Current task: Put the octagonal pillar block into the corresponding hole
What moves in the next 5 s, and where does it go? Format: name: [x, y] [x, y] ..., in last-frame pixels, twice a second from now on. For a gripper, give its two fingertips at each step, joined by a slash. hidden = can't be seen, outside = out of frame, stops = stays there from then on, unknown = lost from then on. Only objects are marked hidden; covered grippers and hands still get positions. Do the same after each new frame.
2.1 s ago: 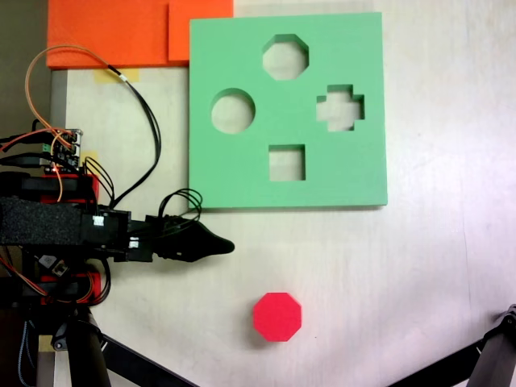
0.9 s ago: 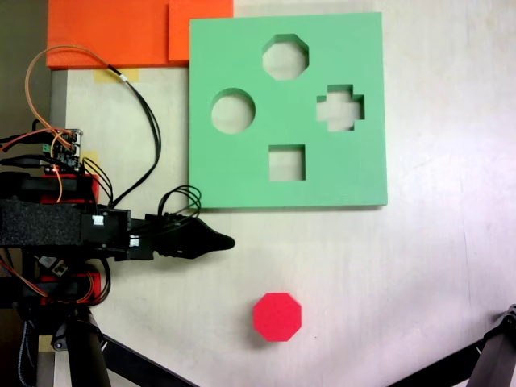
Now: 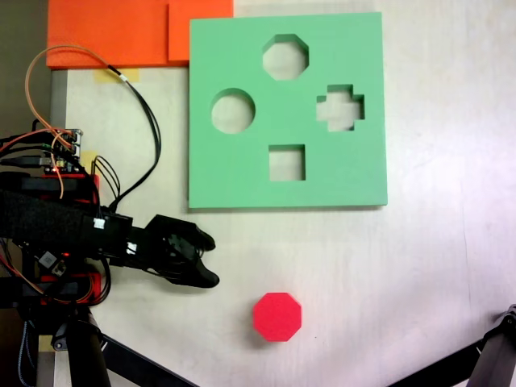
red octagonal block: [277, 317] [277, 317] [277, 317] [277, 317] [277, 317] [277, 317] [278, 315] [277, 307] [274, 294] [275, 220] [278, 130]
black robot gripper: [213, 245]/[217, 281] [214, 219]/[215, 270] [227, 213]/[207, 302] [280, 249]/[260, 339] [283, 264]/[266, 346] [286, 279]/[273, 353] [284, 289]/[276, 348] [278, 281]/[272, 337] [271, 263]/[264, 323] [268, 187]/[265, 248] [266, 97]/[267, 159]

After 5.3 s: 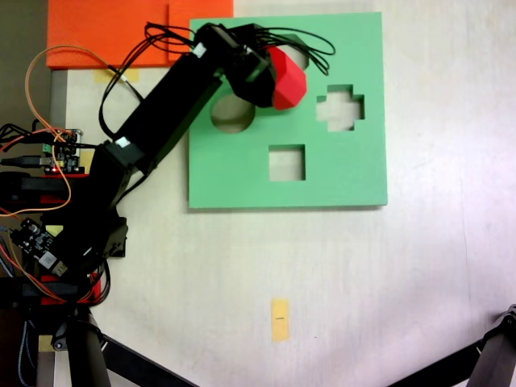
red octagonal block: [279, 77] [280, 66] [281, 55] [283, 51] stops
black robot gripper: [264, 44]/[268, 105] [265, 34]/[267, 93] [266, 24]/[266, 82] [272, 21]/[272, 78] [283, 22]/[282, 79] [286, 21]/[284, 89] [246, 34]/[269, 103] [248, 164]/[271, 222] [255, 246]/[266, 286] [242, 246]/[250, 267] [228, 246]/[233, 248]

